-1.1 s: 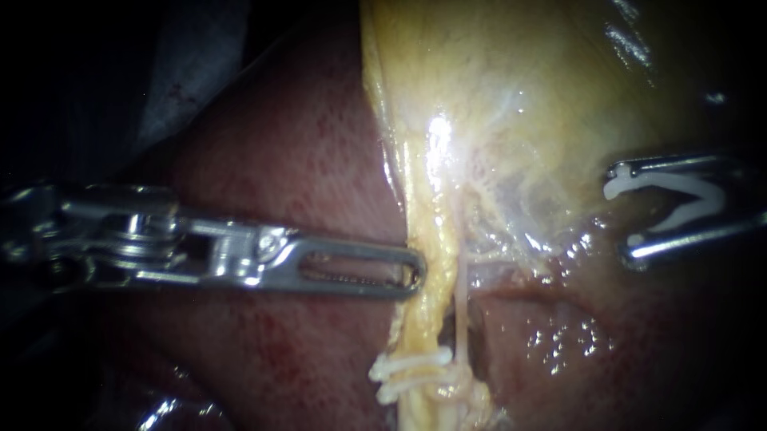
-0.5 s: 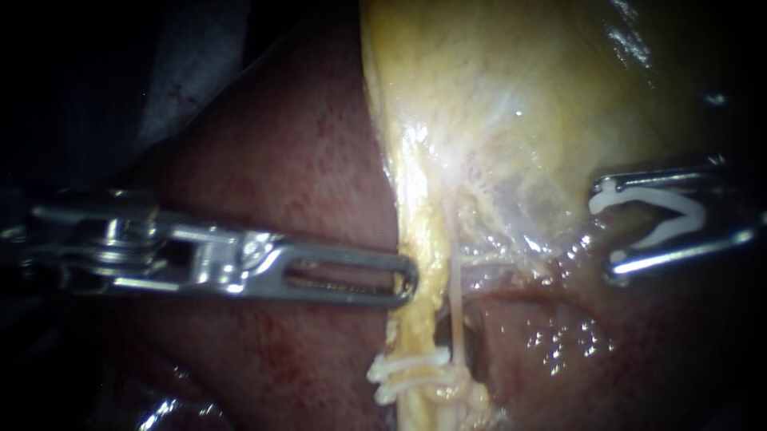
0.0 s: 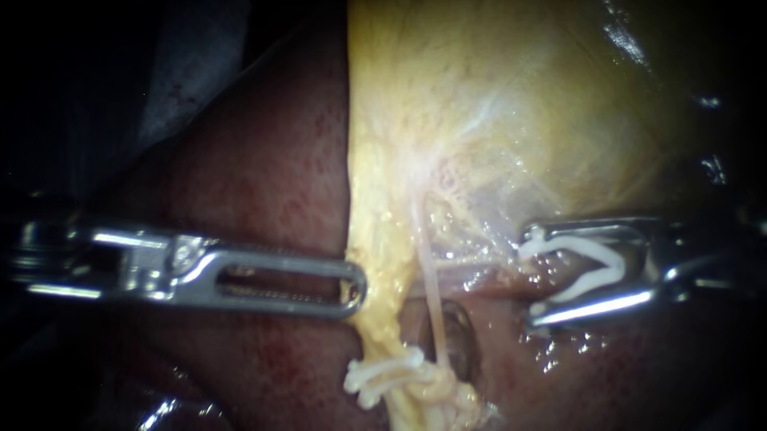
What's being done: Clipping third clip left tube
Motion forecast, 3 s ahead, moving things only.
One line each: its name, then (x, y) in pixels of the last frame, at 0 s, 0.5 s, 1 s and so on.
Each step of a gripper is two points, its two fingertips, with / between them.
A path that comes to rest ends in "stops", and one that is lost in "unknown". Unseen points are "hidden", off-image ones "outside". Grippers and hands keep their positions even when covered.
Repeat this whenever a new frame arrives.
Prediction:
white surgical clip: (574, 271) (478, 339) (439, 341) (387, 350) (376, 348) (386, 334) (376, 327)
left gripper: (366, 289)/(361, 289) (369, 296)/(363, 295) (373, 299)/(366, 297) (374, 300)/(367, 298) stops
right gripper: (521, 235)/(526, 322) (433, 303)/(424, 389) (405, 309)/(386, 391) (367, 317)/(333, 394) (357, 317)/(319, 393) (363, 303)/(328, 376) (351, 302)/(321, 348)

